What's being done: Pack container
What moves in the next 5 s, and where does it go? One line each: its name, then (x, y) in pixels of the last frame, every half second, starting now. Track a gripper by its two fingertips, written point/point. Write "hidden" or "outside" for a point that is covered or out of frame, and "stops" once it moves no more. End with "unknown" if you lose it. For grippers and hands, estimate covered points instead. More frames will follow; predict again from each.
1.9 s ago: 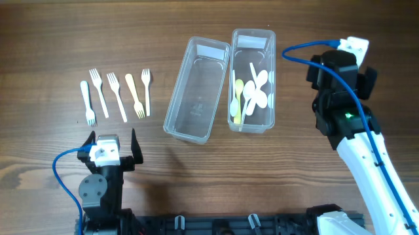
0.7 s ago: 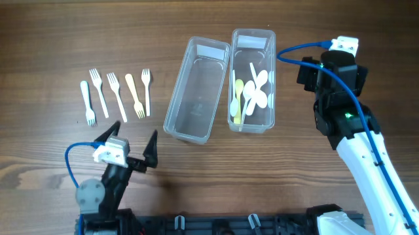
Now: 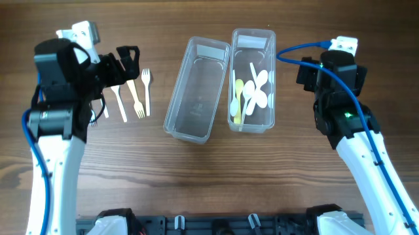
white plastic fork: (147, 92) (147, 92) (147, 92) (149, 92) (160, 59) (175, 77) (191, 108) stops
yellow plastic fork: (135, 96) (135, 96) (135, 96) (135, 96) (135, 96) (135, 96) (135, 96) (135, 96) (136, 96) (140, 98) (144, 99)
white plastic fork: (117, 97) (117, 97) (117, 97) (117, 97) (117, 97) hidden hidden (118, 97) (123, 96) (128, 96) (132, 95)
robot's left gripper: (104, 57)/(137, 50) (137, 70)/(157, 66) (140, 78)/(160, 75) (150, 88)/(150, 88) (144, 44)/(144, 44) (167, 68)/(196, 72) (150, 68)/(185, 71) (107, 95)/(134, 80) (134, 106)/(141, 102) (139, 107)/(145, 104) (132, 104)/(150, 95)

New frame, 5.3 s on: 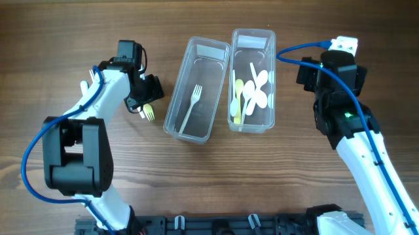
white plastic fork: (191, 108) (191, 108) (191, 108) (191, 108) (191, 108) (191, 108) (191, 108) (191, 108) hidden (206, 113) (206, 113)
yellow plastic fork: (144, 99) (144, 99) (144, 99) (144, 99) (145, 99) (147, 99) (148, 95) (176, 74) (201, 93) (207, 99) (207, 99)
robot's left gripper: (142, 102)/(161, 95) (140, 103)/(158, 95) (140, 102)/(158, 96) (141, 105)/(158, 99) (143, 109)/(156, 104) (147, 105)/(152, 104) (148, 99)/(149, 99) (168, 73)/(168, 73) (186, 82)/(205, 82) (122, 72)/(143, 66) (122, 92)/(141, 85)

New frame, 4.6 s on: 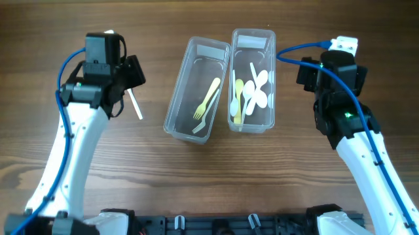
white plastic fork: (132, 95) (131, 88) (130, 80) (157, 77) (190, 84) (196, 97) stops
white plastic fork: hidden hidden (100, 93) (100, 93) (100, 93) (100, 93) (100, 93) (100, 93) (100, 93) (100, 93) (107, 88)
robot's left gripper: (116, 74)/(137, 67) (125, 96)/(141, 90) (133, 92)/(133, 92) (156, 50)/(156, 50) (183, 76)/(202, 81) (117, 59)/(152, 55) (88, 80)/(118, 64) (94, 87)/(121, 74) (95, 90)/(120, 78) (96, 94)/(120, 82) (109, 86)/(109, 86)

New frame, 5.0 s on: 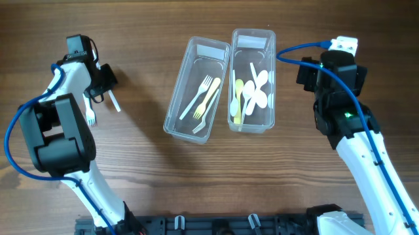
white plastic fork: (107, 88) (104, 57) (189, 82) (192, 100) (193, 108) (193, 108) (193, 108) (193, 108) (192, 108) (187, 109) (188, 109)
light blue plastic fork: (88, 103) (88, 103) (88, 103) (88, 103) (88, 103) (88, 103) (87, 100) (110, 68) (195, 79) (211, 106) (211, 106)
robot's left gripper: (109, 86)/(109, 86) (104, 55)/(105, 55) (189, 78)/(191, 79) (137, 56)/(154, 56) (75, 86)/(96, 76) (85, 104)/(98, 97) (90, 103)/(92, 102) (117, 58)/(118, 58) (191, 73)/(200, 75) (167, 52)/(202, 57) (166, 51)/(200, 56)

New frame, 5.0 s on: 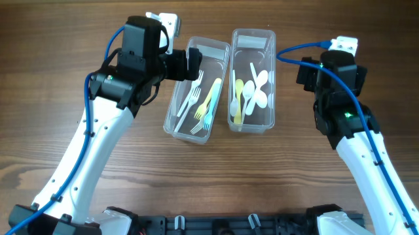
robot's left gripper: (166, 51)/(200, 56) (166, 51)/(200, 56) (165, 51)/(200, 56) (165, 51)/(200, 56) (165, 51)/(200, 56) (165, 51)/(200, 56) (165, 51)/(200, 56) (165, 51)/(200, 56) (135, 46)/(178, 53) (44, 149)/(97, 150) (99, 123)/(138, 123)
robot's right gripper: (311, 59)/(350, 66) (324, 57)/(366, 65) (397, 107)/outside (340, 122)/(364, 132) (309, 116)/(345, 114) (293, 121)/(328, 117) (289, 124)/(325, 117) stops

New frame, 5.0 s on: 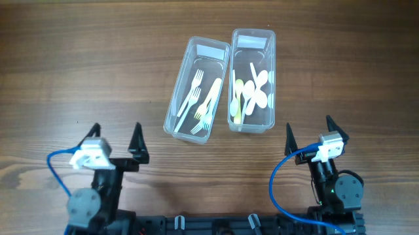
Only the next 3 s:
robot's left gripper: (99, 123)/(138, 123) (113, 127)/(148, 128) stops

